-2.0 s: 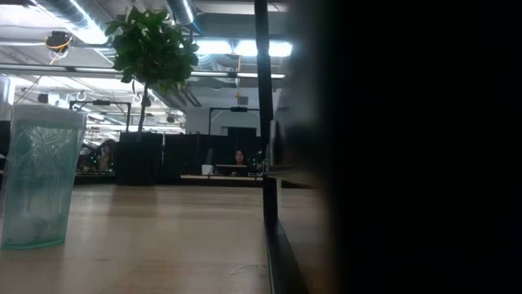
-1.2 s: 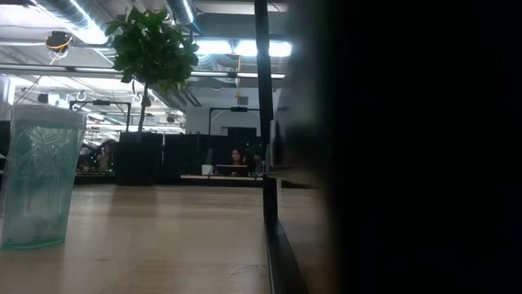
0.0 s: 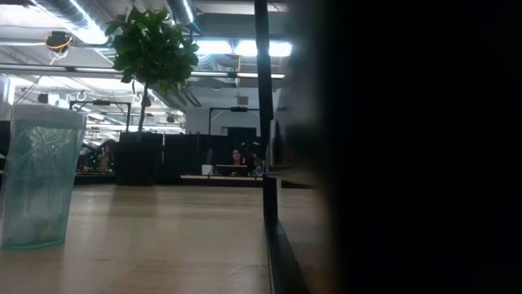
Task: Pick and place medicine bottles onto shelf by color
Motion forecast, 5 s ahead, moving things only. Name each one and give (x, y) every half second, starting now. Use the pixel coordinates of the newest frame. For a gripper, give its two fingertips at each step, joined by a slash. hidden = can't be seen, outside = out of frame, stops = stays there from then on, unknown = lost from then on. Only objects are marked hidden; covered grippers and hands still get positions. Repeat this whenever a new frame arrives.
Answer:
robot's right gripper: outside/(402, 12) (422, 23)/(394, 51) outside/(401, 32) outside/(407, 26) (431, 22)/(397, 51) (448, 7)/(396, 55) outside/(392, 57) outside/(397, 22) outside outside outside

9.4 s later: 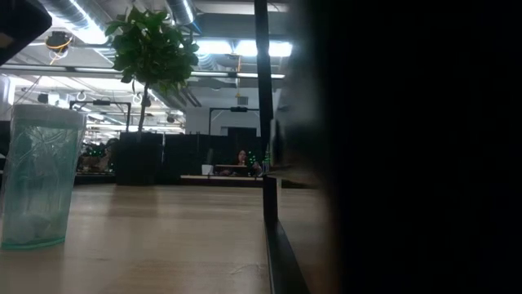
robot's left gripper: outside outside outside outside outside outside outside (248, 60)/(250, 53) (282, 125)/(286, 123) (296, 153)/(301, 153) (298, 153)/(303, 153)

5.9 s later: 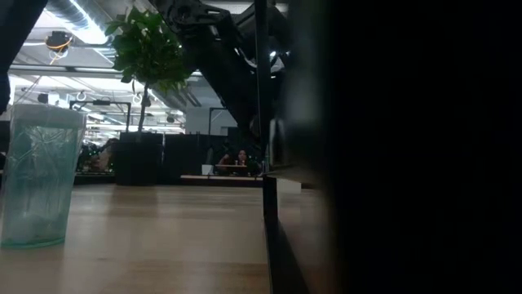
robot's left gripper: (296, 169)/(302, 171) (295, 169)/(300, 171) (294, 169)/(300, 171) (294, 176)/(300, 178) (294, 175)/(304, 177) (292, 158)/(304, 160) (266, 96)/(274, 93) (207, 35)/(208, 29) (167, 19)/(167, 10) (134, 15)/(134, 5) (120, 6)/outside
robot's right gripper: outside outside outside outside outside outside outside outside outside outside (300, 1)/(294, 16)

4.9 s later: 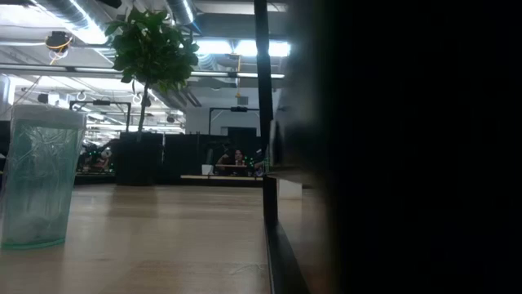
robot's left gripper: (120, 6)/outside (120, 6)/outside (121, 6)/outside (121, 6)/outside (124, 10)/outside (123, 11)/(124, 1) stops
robot's right gripper: outside/(293, 6) (303, 83)/(300, 91) (294, 120)/(292, 124) (289, 127)/(287, 130) (289, 143)/(287, 146) (292, 161)/(289, 161) (289, 166)/(286, 166) (288, 168)/(288, 168) (286, 166)/(287, 167) (289, 140)/(289, 142) (310, 92)/(310, 94)

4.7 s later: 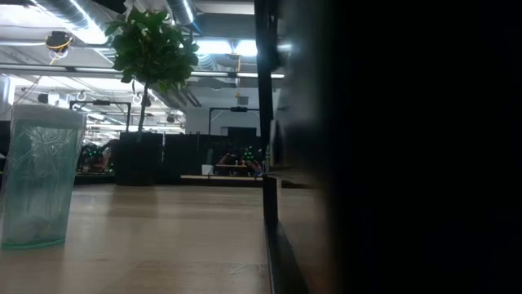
robot's left gripper: (124, 12)/(126, 3) (125, 12)/(126, 3) (125, 11)/(127, 2) (131, 16)/(134, 8) (139, 17)/(143, 10) outside outside outside outside stops
robot's right gripper: (292, 125)/(292, 128) (329, 85)/(329, 86) (367, 78)/(365, 76) (426, 60)/(426, 61) outside/(515, 34) outside outside outside outside outside outside

